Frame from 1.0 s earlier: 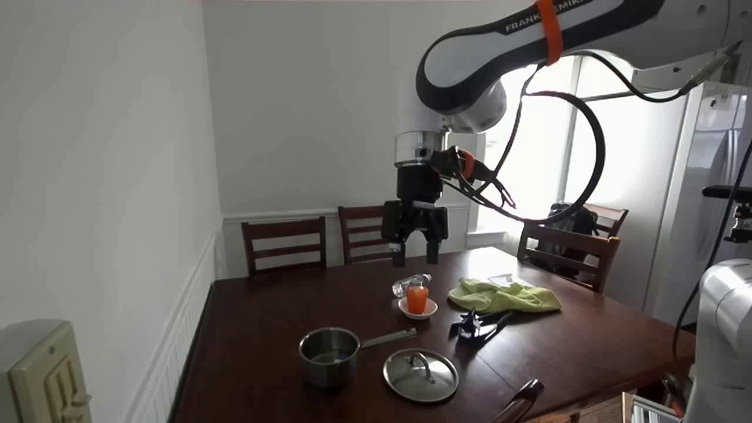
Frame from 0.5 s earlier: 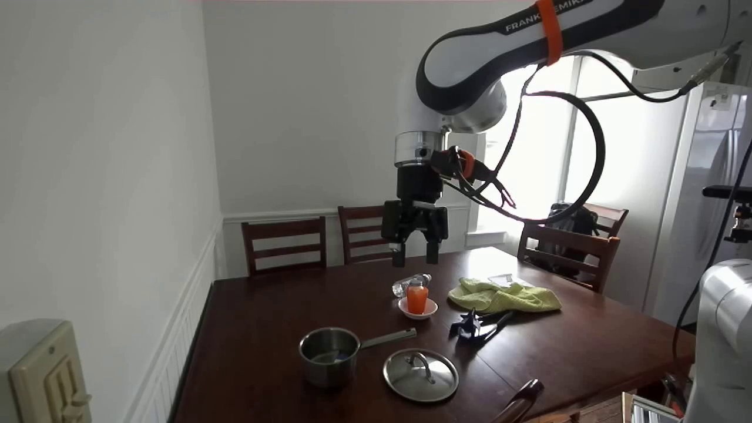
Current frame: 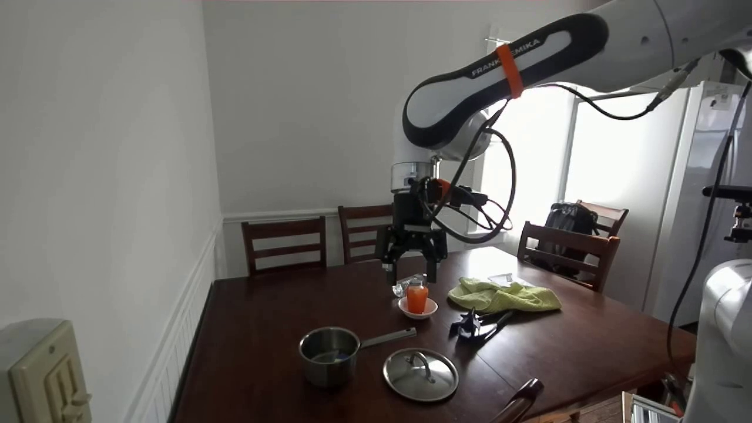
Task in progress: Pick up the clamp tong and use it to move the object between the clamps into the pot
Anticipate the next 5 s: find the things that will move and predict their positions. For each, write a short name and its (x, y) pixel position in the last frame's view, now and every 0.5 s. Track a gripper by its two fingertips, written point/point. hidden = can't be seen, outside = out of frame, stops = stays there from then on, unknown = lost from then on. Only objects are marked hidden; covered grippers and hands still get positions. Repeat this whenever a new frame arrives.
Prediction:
black clamp tongs: (481, 328) (481, 328) (481, 328) (481, 328) (481, 328) (481, 328) (481, 328) (481, 328) (481, 329) (481, 328) (471, 313)
gripper: (431, 281)/(394, 283) (452, 310)/(415, 311) (499, 308)/(460, 305) (496, 306)/(457, 301) (500, 287)/(470, 276) (528, 290)/(501, 278) (525, 300)/(499, 288) (507, 318)/(484, 305) (515, 325)/(493, 312) (507, 320)/(497, 314) (499, 299)/(491, 295)

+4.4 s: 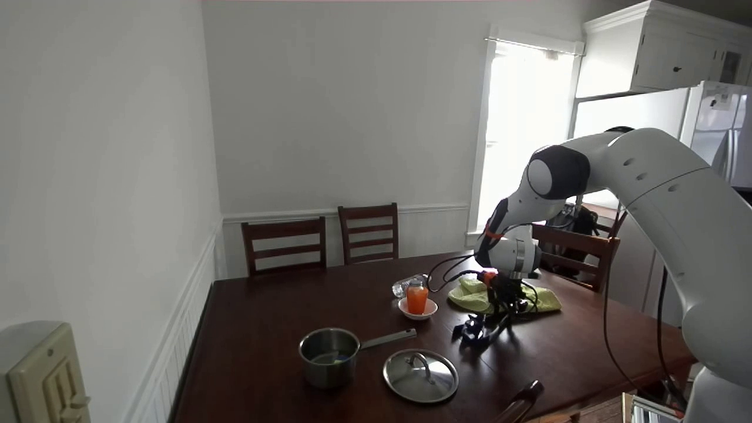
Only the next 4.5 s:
black clamp tongs: (483, 331) (473, 316) (463, 301) (451, 286) (435, 273) (411, 271) (373, 289) (364, 297) (361, 310) (357, 325)
small shiny dark packet: (472, 328) (460, 319) (447, 310) (433, 299) (416, 286) (392, 285) (352, 302) (342, 312) (335, 333) (330, 351)
gripper: (510, 323)/(496, 315) (500, 303)/(493, 299) (491, 282)/(484, 277) (483, 271)/(476, 266) (459, 252)/(452, 247) (445, 251)/(438, 245) (400, 273)/(393, 267) (393, 278)/(386, 273) stops

